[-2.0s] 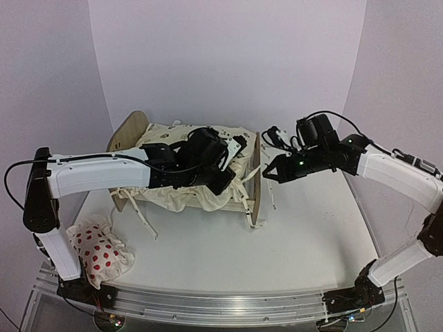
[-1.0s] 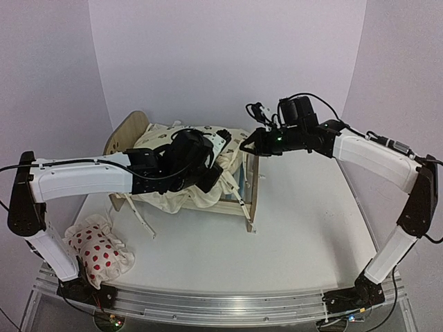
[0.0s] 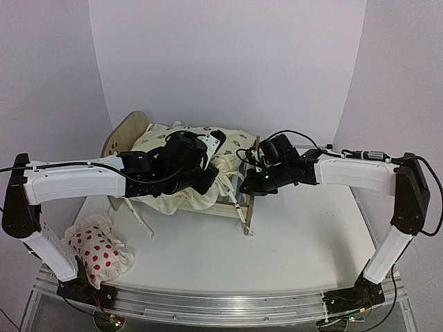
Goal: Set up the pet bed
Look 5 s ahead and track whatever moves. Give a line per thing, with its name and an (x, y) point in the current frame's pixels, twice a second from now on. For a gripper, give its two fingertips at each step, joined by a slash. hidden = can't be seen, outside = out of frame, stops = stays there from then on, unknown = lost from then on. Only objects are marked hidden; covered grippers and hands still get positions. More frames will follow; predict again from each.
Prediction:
robot's left gripper: (210, 167)/(210, 167) (211, 169)/(211, 169) (215, 177)/(216, 177) (216, 171)/(216, 171) (213, 169)/(213, 169) (209, 169)/(209, 169) (209, 169)/(209, 169) (205, 172)/(216, 179) (186, 178)/(205, 188) (184, 223)/(195, 232) (211, 228)/(220, 237)
robot's right gripper: (240, 191)/(242, 191) (235, 195)/(249, 195) (252, 212)/(270, 210) (245, 215)/(260, 213) (244, 213)/(256, 210) (245, 206)/(258, 203) (250, 207)/(255, 206) (252, 207)/(258, 206) (254, 205)/(259, 204) (253, 201)/(258, 200) (251, 194)/(256, 193)

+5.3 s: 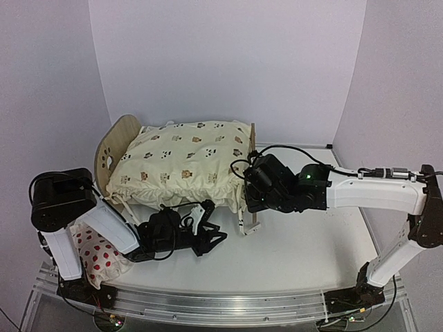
robot's left gripper: (219, 228)/(226, 235) (232, 214)/(239, 220) (238, 213)/(246, 221) (231, 215)/(241, 223) (234, 212)/(245, 222) (240, 209)/(247, 215) (242, 214)/(243, 214) (234, 217)/(234, 217) (237, 223)/(237, 223) (238, 228)/(238, 228) (238, 228)/(238, 228)
robot's right gripper: (250, 194)/(255, 192) (250, 195)/(255, 194) (249, 193)/(254, 191) (247, 191)/(252, 190) (247, 192)/(253, 190) (247, 191)/(253, 190) (247, 192)/(252, 190) (245, 199)/(250, 197) (249, 201)/(253, 200) (242, 208)/(254, 206) (245, 210)/(255, 207)

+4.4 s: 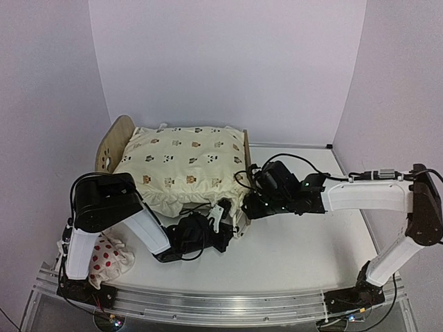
robot's left gripper: (237, 229)/(237, 229) (239, 227)/(239, 227) (239, 236)/(239, 236) (244, 249)/(244, 250) (243, 242)/(243, 242) (236, 249)/(236, 249) (228, 240)/(238, 247) (226, 223)/(235, 230) (230, 228)/(235, 232) (228, 221)/(237, 228) (220, 223)/(228, 230)
robot's right gripper: (243, 207)/(255, 205) (245, 211)/(254, 208) (253, 203)/(255, 203) (256, 202)/(259, 201) (256, 192)/(259, 192) (252, 194)/(254, 193) (251, 196)/(254, 195) stops

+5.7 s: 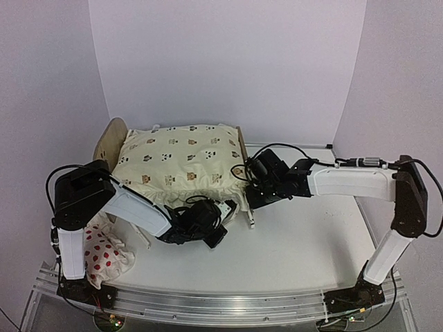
wooden pet bed frame: (170, 169) (164, 167) (163, 167) (163, 167) (163, 167) (160, 167) (159, 167) (156, 168) stops
cream bear-print cushion with ties: (178, 167) (172, 165) (170, 165) (170, 165) (170, 165) (168, 167) (166, 166) (163, 165) stops
robot's left gripper: (222, 228)/(222, 229) (217, 231)/(218, 231) (219, 240)/(220, 240) (223, 241)/(223, 241) (227, 237)/(228, 237) (225, 232)/(225, 232) (222, 236)/(222, 236) (215, 239)/(215, 239) (213, 239)/(213, 239) stops
robot's right gripper: (250, 198)/(253, 197) (240, 195)/(243, 194) (234, 193)/(248, 189) (239, 215)/(254, 210) (235, 224)/(242, 221) (239, 220)/(249, 216) (235, 227)/(245, 223) (232, 225)/(239, 222) (237, 231)/(249, 223) (235, 224)/(240, 220) (223, 227)/(223, 227)

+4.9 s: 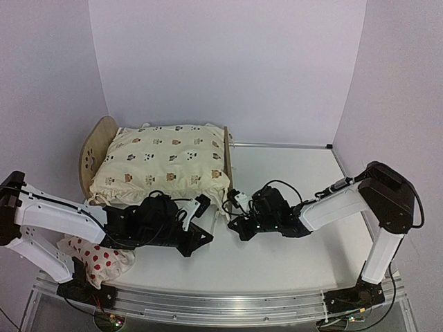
robot's left gripper: (212, 238)/(212, 239) (208, 234)/(208, 234) (208, 233)/(208, 233) (205, 232)/(205, 232) (207, 234)/(207, 235) (221, 242)/(222, 242) (237, 249)/(237, 249) (237, 254)/(239, 256) (227, 247)/(235, 253) (206, 257)/(214, 263) (204, 262)/(212, 268)
robot's right gripper: (229, 225)/(229, 225) (205, 222)/(205, 222) (221, 230)/(221, 230) (216, 205)/(216, 205) (230, 230)/(230, 230) (242, 228)/(242, 228) (243, 222)/(243, 222) (236, 230)/(240, 228) (236, 230)/(245, 225) (227, 241)/(239, 235) (227, 259)/(238, 252)

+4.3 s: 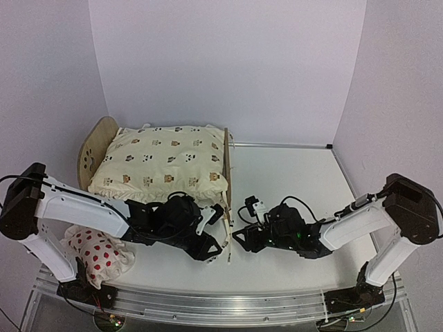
robot's left gripper: (212, 246)/(221, 252) (204, 264)/(212, 271) (206, 261)/(211, 265) (206, 255)/(206, 255) (206, 240)/(206, 240) (209, 238)/(209, 238) (209, 237)/(209, 237) (216, 223)/(216, 223) (229, 222)/(229, 222) stops
robot's right gripper: (233, 234)/(244, 229) (226, 253)/(238, 247) (226, 259)/(234, 253) (238, 256)/(238, 256) (240, 257)/(247, 251) (235, 219)/(247, 214) (232, 215)/(237, 214) (237, 219)/(238, 219) (235, 226)/(238, 224) (250, 213)/(257, 209) (237, 212)/(241, 211)

